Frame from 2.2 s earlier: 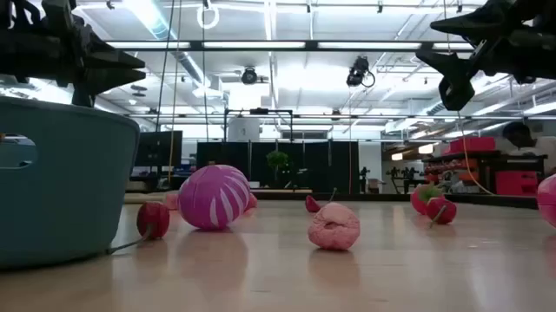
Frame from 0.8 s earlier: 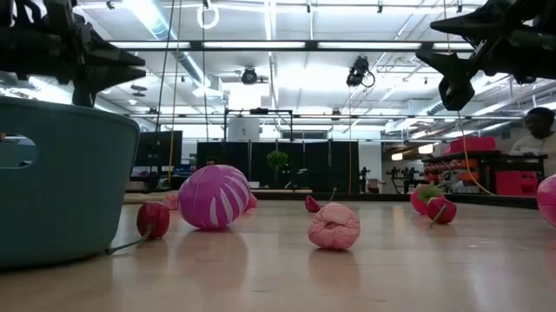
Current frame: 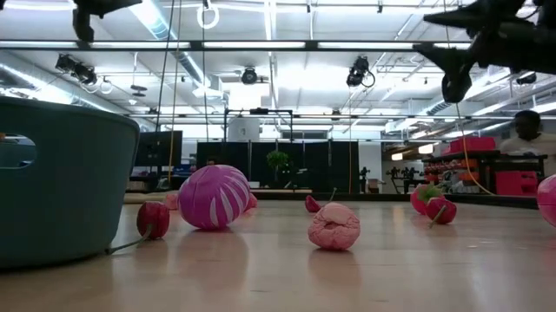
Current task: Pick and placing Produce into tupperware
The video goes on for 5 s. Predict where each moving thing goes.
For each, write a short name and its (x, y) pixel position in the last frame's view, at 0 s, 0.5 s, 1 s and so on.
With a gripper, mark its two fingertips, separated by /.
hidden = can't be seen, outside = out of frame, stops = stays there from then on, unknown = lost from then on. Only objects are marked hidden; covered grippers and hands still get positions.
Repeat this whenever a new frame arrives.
small dark red fruit: hidden hidden hidden hidden hidden hidden hidden hidden (134, 159) (66, 155) (12, 151)
robot's left gripper: outside (163, 21)/(164, 13) outside (145, 66)/(157, 52) (163, 136)/(181, 129) (166, 193)/(185, 190) (170, 208)/(190, 206) (174, 208)/(175, 208) (162, 109)/(162, 109) (74, 69)/(75, 68) (46, 173)/(47, 172)
robot's right gripper: (423, 16)/(412, 43) outside/(417, 25) (422, 0)/(413, 29) (400, 49)/(400, 74) (390, 71)/(393, 98) (388, 85)/(393, 111) (388, 87)/(394, 113) (388, 88)/(394, 114) (389, 93)/(395, 119) (390, 95)/(396, 121) (392, 106)/(399, 131)

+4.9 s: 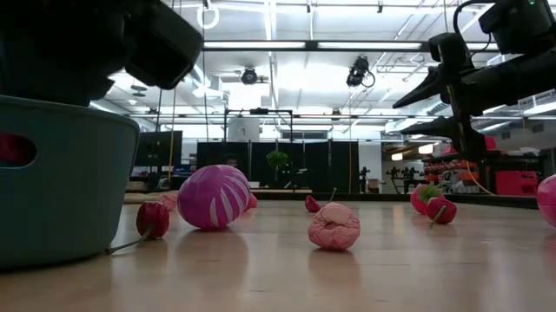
small red chili pepper: (314, 205) (314, 205) (314, 205) (314, 205) (314, 205) (314, 205) (315, 204) (296, 162) (266, 101) hidden hidden
robot's left gripper: (46, 170)/(46, 169) (21, 174)/(16, 161) (101, 43)/(100, 17) outside outside (186, 0)/outside (187, 6)/outside (187, 4)/outside outside outside outside
robot's right gripper: (392, 106)/(399, 131) (394, 103)/(400, 130) (370, 101)/(381, 119) (330, 167)/(344, 177) (325, 183)/(339, 191) (323, 195)/(337, 201) (323, 196)/(334, 200) (327, 195)/(328, 196) (254, 5)/(254, 5) outside (101, 127)/(101, 127)

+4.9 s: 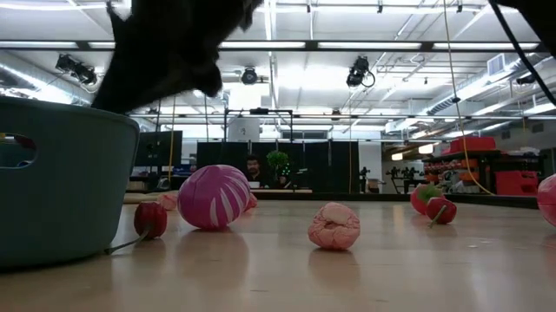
red cherry with stem: (441, 211) (441, 211) (441, 211) (441, 211) (441, 211) (441, 211) (441, 211) (446, 211) (470, 212) (380, 163) hidden
robot's right gripper: (94, 116)/(94, 116) (93, 134)/(94, 135) (97, 89)/(114, 106) (312, 63)/(318, 77) (448, 156)/(440, 157) (468, 168)/(429, 171) (440, 180)/(403, 177) (458, 231)/(422, 222) (443, 235)/(440, 235) (245, 73)/(245, 74) outside

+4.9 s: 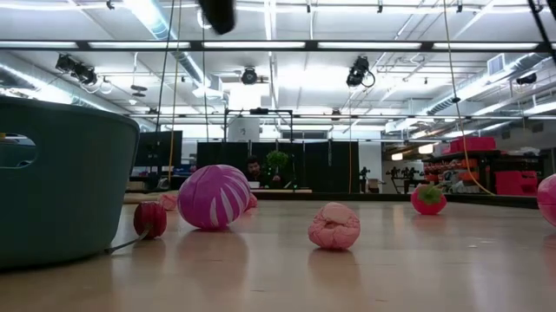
robot's left gripper: outside outside outside outside outside outside (193, 5)/outside stops
robot's right gripper: outside outside outside/(19, 101) (219, 57)/(224, 72) (234, 99)/(240, 113) (200, 40)/(208, 64) (358, 114)/(367, 122) (438, 177)/(446, 167) (465, 204)/(470, 192) (437, 216)/(445, 207) (450, 210)/(452, 204)

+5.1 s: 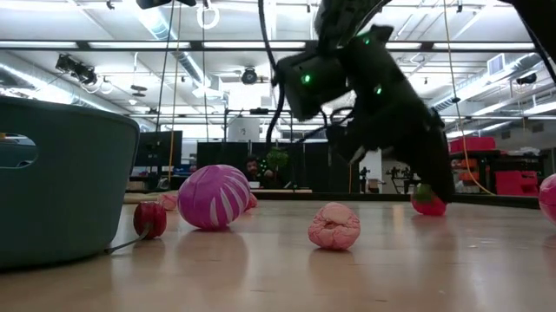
red strawberry with green top: (429, 200) (429, 200) (429, 200) (430, 199) (451, 201) (448, 200) (426, 196) hidden (9, 47) (5, 149) hidden
robot's left gripper: (194, 4)/outside (196, 2)/outside (197, 1)/outside outside outside outside outside outside (211, 12)/(217, 0) stops
robot's right gripper: (453, 202)/(453, 197) (392, 142)/(380, 148) (431, 178)/(407, 177) (439, 201)/(411, 195) (445, 213)/(425, 208) (427, 209)/(426, 208) (383, 180)/(383, 180) outside outside outside (24, 114)/(38, 126)

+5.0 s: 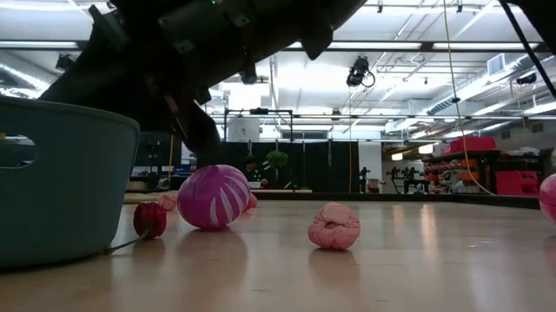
purple striped onion: (214, 198) (214, 198) (214, 198) (214, 198) (299, 196) (293, 198) (308, 199) (323, 199) (332, 199) (341, 199) (342, 199)
robot's right gripper: (24, 114)/(38, 126) outside/(159, 42) (214, 135)/(211, 149) (208, 150)/(205, 167) (206, 193)/(205, 198) (256, 172)/(258, 188) (266, 187)/(268, 189) (290, 194)/(293, 196) (323, 204)/(323, 200) (324, 207)/(326, 202) (347, 240)/(347, 227)

